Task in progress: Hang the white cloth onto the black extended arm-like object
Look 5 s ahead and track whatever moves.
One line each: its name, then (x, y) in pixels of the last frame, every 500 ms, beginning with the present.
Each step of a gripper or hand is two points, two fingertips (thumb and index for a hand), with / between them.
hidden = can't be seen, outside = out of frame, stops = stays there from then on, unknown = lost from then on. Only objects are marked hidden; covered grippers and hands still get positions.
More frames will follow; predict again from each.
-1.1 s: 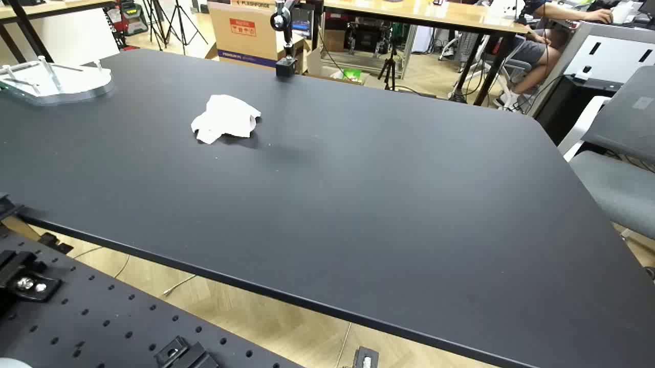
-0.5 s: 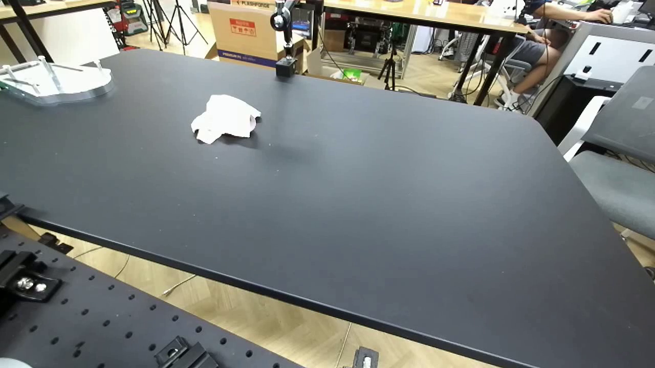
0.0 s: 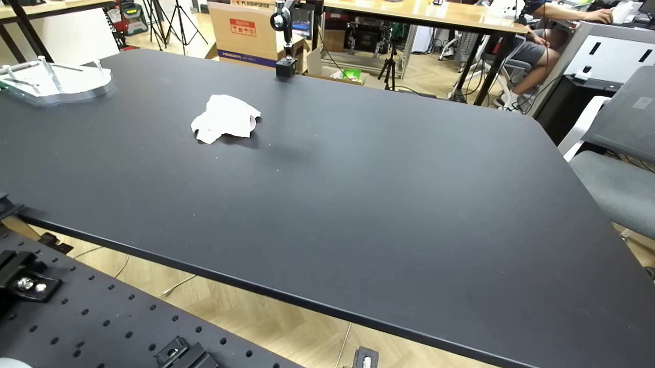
gripper: outside outside outside outside outside (233, 32)/(184, 34) (230, 41)/(181, 43) (230, 74)/(182, 75) (237, 88)/(195, 93) (236, 94)/(196, 98) (232, 106)/(210, 109)

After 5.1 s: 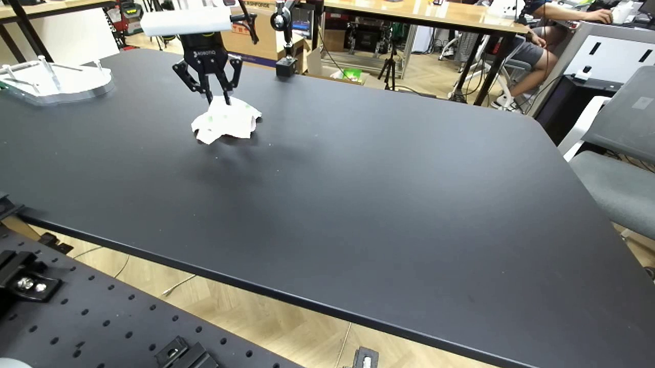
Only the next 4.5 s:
white cloth: (226, 120) (224, 85) (222, 49) (227, 19) (259, 6) (266, 7) (273, 7) (275, 8) stops
human hand on the left: (545, 42)/(542, 47) (548, 36)/(544, 41) (550, 30)/(546, 35) (557, 22)/(553, 27) (581, 6)/(577, 9) outside outside outside outside outside
gripper: (229, 108)/(214, 110) (221, 98)/(219, 98) (206, 36)/(204, 36) outside outside outside outside outside outside outside

